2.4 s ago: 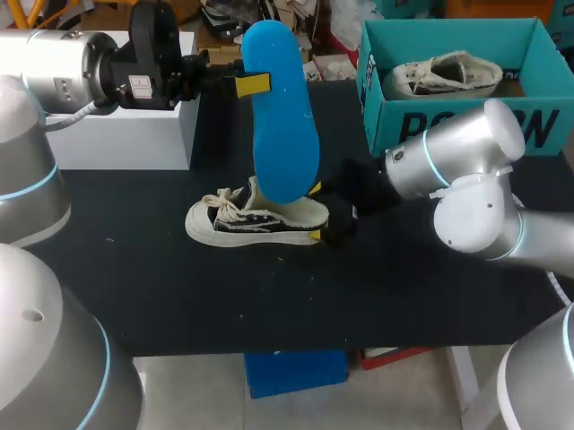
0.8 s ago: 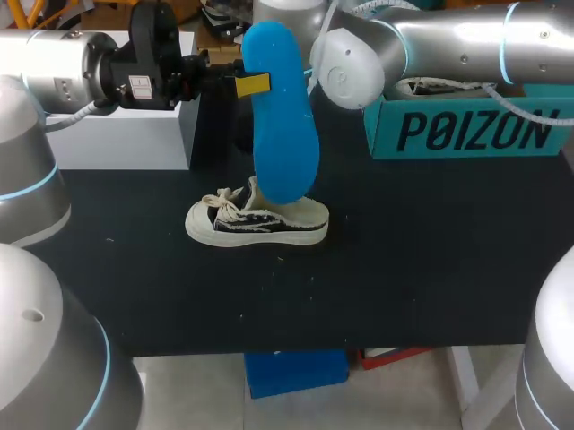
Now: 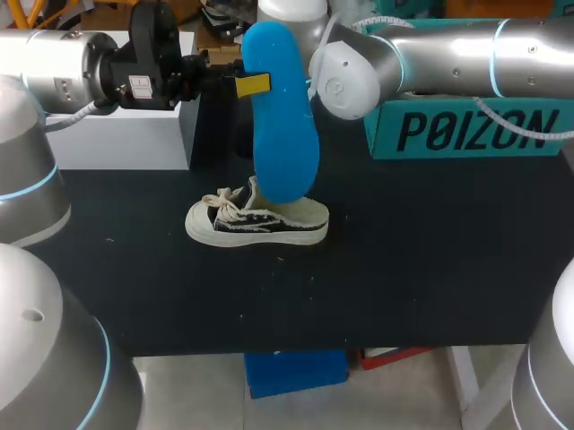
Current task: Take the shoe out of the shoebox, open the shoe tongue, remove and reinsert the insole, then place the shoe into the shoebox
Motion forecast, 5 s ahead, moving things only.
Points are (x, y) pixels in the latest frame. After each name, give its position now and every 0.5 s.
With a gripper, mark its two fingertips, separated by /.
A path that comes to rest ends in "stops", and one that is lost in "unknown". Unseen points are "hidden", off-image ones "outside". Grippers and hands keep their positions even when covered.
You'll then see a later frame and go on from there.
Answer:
black and white canvas shoe: (257, 218) (258, 215) (262, 206) (278, 175) (290, 166) (290, 177) (289, 188) (289, 198) (291, 201) stops
robot's right gripper: (274, 204)/(273, 189) (273, 197)/(273, 196) (273, 187)/(273, 186) (297, 157)/(297, 156) (308, 153)/(308, 152) (305, 168)/(305, 168) (305, 191)/(305, 191) (303, 198)/(304, 198) (299, 197)/(317, 200) (291, 177)/(332, 191) (299, 162)/(334, 183)

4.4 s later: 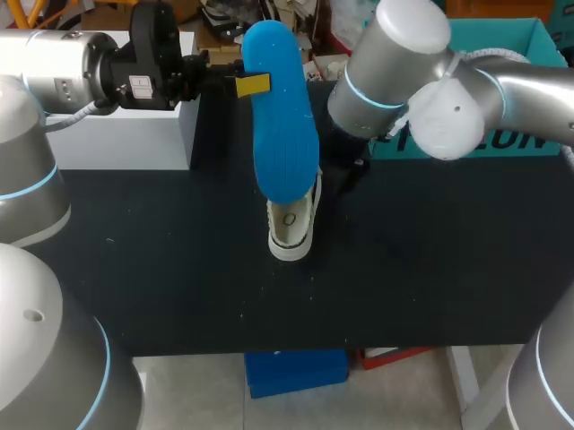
blue and white insole: (282, 113) (282, 113) (282, 113) (282, 113) (282, 113) (282, 113) (282, 112) (284, 144) (281, 180) (275, 201) (267, 226)
robot's left gripper: (270, 78)/(269, 80) (270, 78)/(269, 80) (270, 78)/(269, 80) (270, 78)/(269, 80) (270, 78)/(269, 80) (270, 78)/(269, 80) (270, 78)/(269, 80) (280, 122)/(279, 126) (278, 159)/(278, 164) (279, 169)/(278, 174) (265, 239)/(264, 244)
robot's right gripper: (291, 180)/(331, 192) (295, 164)/(332, 184) (302, 162)/(334, 185) (316, 150)/(336, 180) (326, 138)/(336, 168) (328, 133)/(330, 162) stops

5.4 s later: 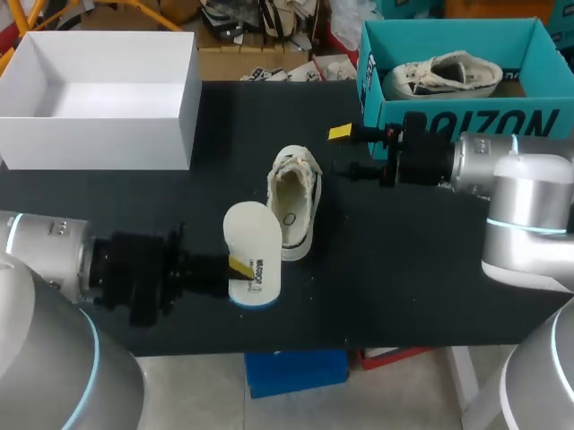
blue and white insole: (253, 254) (256, 262) (253, 253) (257, 225) (266, 200) (274, 187) stops
robot's left gripper: (252, 274)/(251, 278) (255, 289)/(254, 293) (253, 302)/(252, 304) (261, 259)/(261, 261) (273, 223)/(272, 224) (278, 218)/(277, 220) (278, 218)/(277, 220) (278, 218)/(277, 220) (278, 218)/(277, 220) (278, 218)/(277, 220) (276, 208)/(266, 223)
robot's right gripper: (329, 136)/(329, 165) (329, 136)/(330, 165) (329, 136)/(329, 165) (329, 136)/(329, 165) (328, 136)/(329, 165) (328, 141)/(329, 167) (314, 150)/(315, 178) (288, 154)/(292, 182) (276, 157)/(280, 181) (276, 171)/(277, 174) (276, 172)/(276, 174)

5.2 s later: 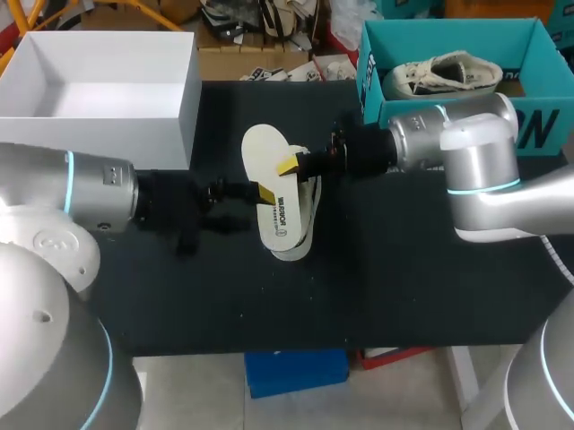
robot's left gripper: (273, 201)/(254, 223) (274, 205)/(237, 220) (278, 209)/(231, 216) (305, 196)/(252, 203) (313, 199)/(257, 198) (319, 194)/(263, 192) (312, 176)/(257, 174) (297, 143)/(245, 143) (294, 119)/(245, 119) (290, 113)/(241, 115) (291, 140)/(239, 143)

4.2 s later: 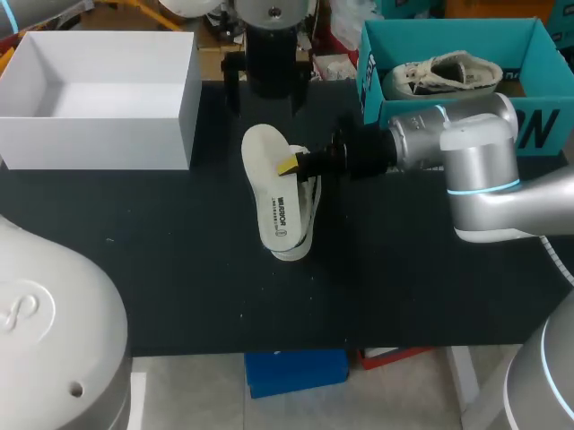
robot's left gripper: (291, 113)/(243, 114) (290, 122)/(241, 125) (292, 153)/(239, 157) (300, 197)/(245, 200) (307, 203)/(251, 208) (290, 189)/(237, 198) (252, 182)/(209, 204) (243, 179)/(213, 207) (240, 176)/(226, 211) (239, 169)/(239, 202) (256, 171)/(257, 200)

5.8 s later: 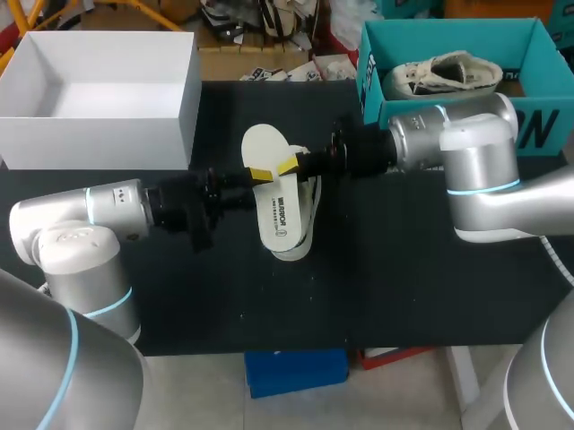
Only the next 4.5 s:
blue and white insole: (273, 187) (275, 189) (269, 203) (255, 224) (239, 239) (237, 249) (242, 254) (261, 238) (276, 231) (281, 225)
robot's left gripper: (272, 179)/(272, 192) (278, 186)/(278, 188) (278, 199)/(278, 201) (256, 221)/(255, 223) (241, 237)/(240, 240) (238, 249)/(237, 251) (246, 254)/(245, 256) (265, 236)/(263, 238) (279, 232)/(277, 234) (284, 225)/(282, 227)
robot's right gripper: (276, 172)/(276, 174) (277, 172)/(277, 174) (287, 174)/(292, 194) (319, 186)/(333, 217) (348, 199)/(368, 231) (364, 209)/(390, 244) (368, 211)/(394, 246) stops

